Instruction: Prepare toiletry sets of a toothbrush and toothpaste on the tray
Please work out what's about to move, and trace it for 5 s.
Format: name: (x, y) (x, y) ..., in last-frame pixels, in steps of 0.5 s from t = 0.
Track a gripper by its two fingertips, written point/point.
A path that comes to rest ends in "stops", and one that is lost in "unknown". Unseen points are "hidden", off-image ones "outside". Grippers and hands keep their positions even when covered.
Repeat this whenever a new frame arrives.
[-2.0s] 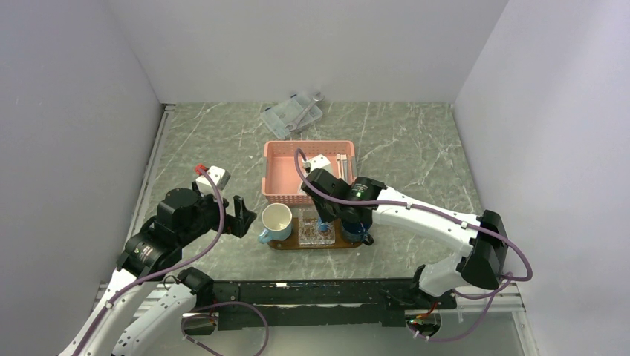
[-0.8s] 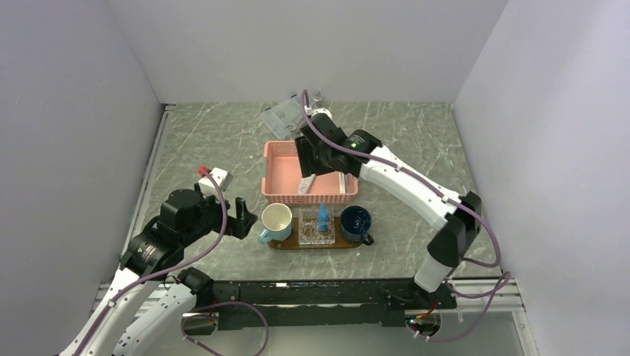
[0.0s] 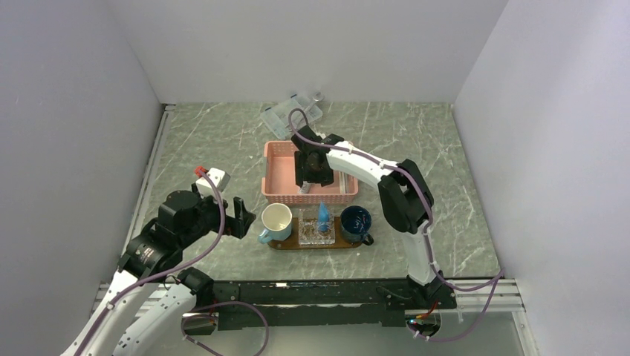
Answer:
white toothpaste tube with red cap: (308, 180) (308, 180) (306, 170) (303, 153) (300, 139) (300, 173) (300, 209) (297, 235) (288, 243) stops
robot's left gripper: (228, 204)/(254, 215) (228, 205)/(255, 215) (228, 204)/(255, 215) (228, 205)/(255, 215) (229, 204)/(256, 214) (233, 195)/(258, 208) (249, 201)/(267, 214) (263, 219)/(274, 226) (265, 228)/(272, 232) (266, 233)/(269, 236) (268, 235)/(268, 235)
robot's right gripper: (302, 185)/(321, 185) (297, 184)/(313, 185) (302, 183)/(307, 183) (301, 157)/(306, 157) (301, 143)/(305, 142) (306, 167)/(309, 165) (308, 211)/(310, 207) (298, 241)/(299, 235) (289, 245)/(290, 239) stops

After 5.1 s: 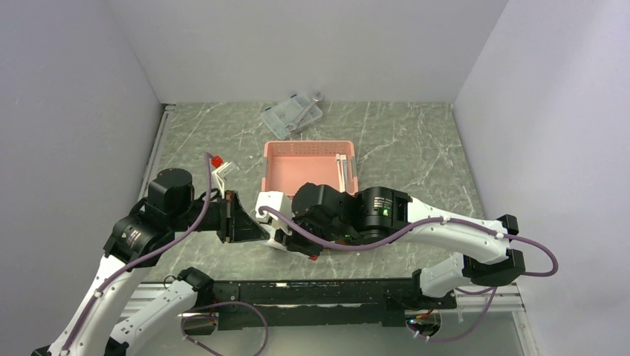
white toothpaste tube with red cap: (288, 243) (282, 233) (283, 222) (292, 218) (301, 214) (308, 210) (309, 211) (308, 213) stops
robot's left gripper: (269, 234)/(269, 234) (264, 226)/(264, 226) (269, 215)/(269, 215) (283, 204)/(283, 204) (303, 196)/(303, 196) (308, 201)/(308, 201) (310, 200)/(310, 200) (310, 204)/(310, 204) (310, 208)/(310, 208) stops
robot's right gripper: (289, 248)/(290, 240) (296, 231)/(305, 210) (321, 186)/(339, 177) (345, 184)/(365, 181) (355, 188)/(374, 187) (359, 192)/(378, 191) (357, 192)/(376, 192) stops

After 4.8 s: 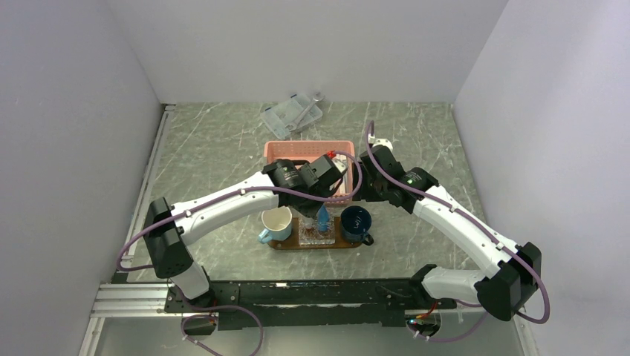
robot's left gripper: (310, 211)/(310, 211) (309, 211)/(310, 212) (304, 207)/(315, 215) (296, 192)/(312, 203) (269, 185)/(290, 198) (250, 195)/(277, 213) (245, 202)/(272, 220) (245, 201)/(272, 219) (243, 201)/(271, 219) stops
robot's right gripper: (355, 193)/(374, 192) (354, 193)/(373, 193) (351, 191)/(370, 190) (340, 180)/(359, 179) (329, 175)/(343, 174) (330, 176)/(340, 174) (335, 178)/(350, 176) (332, 180)/(349, 178) (328, 183)/(342, 182) (324, 185)/(335, 184) (342, 176)/(342, 175)

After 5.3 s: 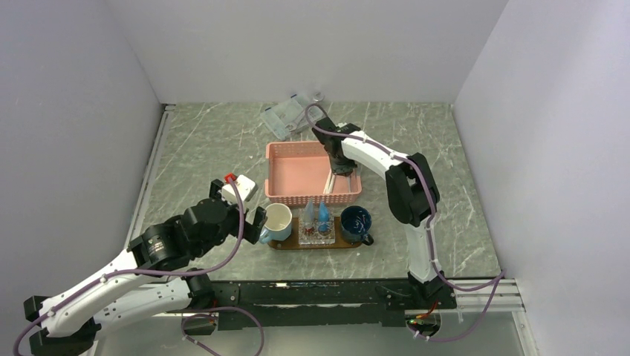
robot's right gripper: (347, 175)/(347, 175) (351, 180)/(351, 180) (344, 184)/(345, 184) (339, 186)/(339, 186) (352, 180)/(352, 180) (356, 187)/(356, 187) (350, 191)/(350, 191) (337, 186)/(337, 186) (339, 178)/(344, 177) (337, 180)/(343, 180) (337, 183)/(344, 183)

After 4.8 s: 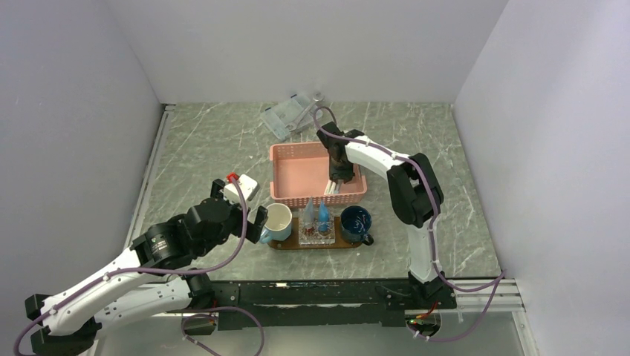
light blue toothbrush: (341, 176) (341, 176) (342, 176) (344, 165) (338, 150) (316, 167) (299, 185) (293, 197) hidden hidden hidden
robot's left gripper: (239, 199)/(267, 216) (239, 199)/(267, 217) (239, 199)/(267, 217) (240, 199)/(268, 217) (244, 186)/(272, 204) (252, 178)/(278, 195) (255, 173)/(273, 181) (259, 181)/(266, 182) (260, 190)/(266, 190) (261, 194)/(264, 194) (262, 196)/(262, 196)
robot's right gripper: (338, 182)/(344, 182) (338, 183)/(341, 183) (341, 183)/(342, 183) (349, 164)/(349, 164) (341, 156)/(341, 156) (322, 175)/(322, 175) (312, 194)/(313, 193) (301, 201)/(301, 201) (293, 200)/(294, 199) stops

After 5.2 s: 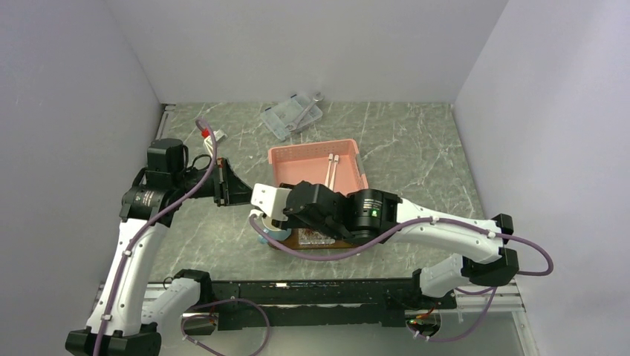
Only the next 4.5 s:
light blue toothbrush: hidden (291, 202) (293, 195) (296, 193) (300, 205) (300, 208) (298, 198) (296, 187) (305, 196) (314, 204)
robot's left gripper: (262, 199)/(262, 199) (260, 204)/(260, 204) (263, 194)/(263, 194) (263, 193)/(263, 193) (265, 202)/(265, 202) (265, 204)/(265, 204) (268, 204)/(264, 206) (264, 195)/(266, 200) (245, 192)/(259, 200) (239, 201)/(257, 209)
robot's right gripper: (292, 208)/(295, 194) (307, 190)/(319, 167) (333, 196)/(347, 168) (334, 222)/(341, 188) (327, 226)/(329, 198) (324, 219)/(325, 208) (326, 215)/(327, 207) (327, 194)/(328, 187) (331, 193)/(332, 187) (332, 202)/(334, 197)

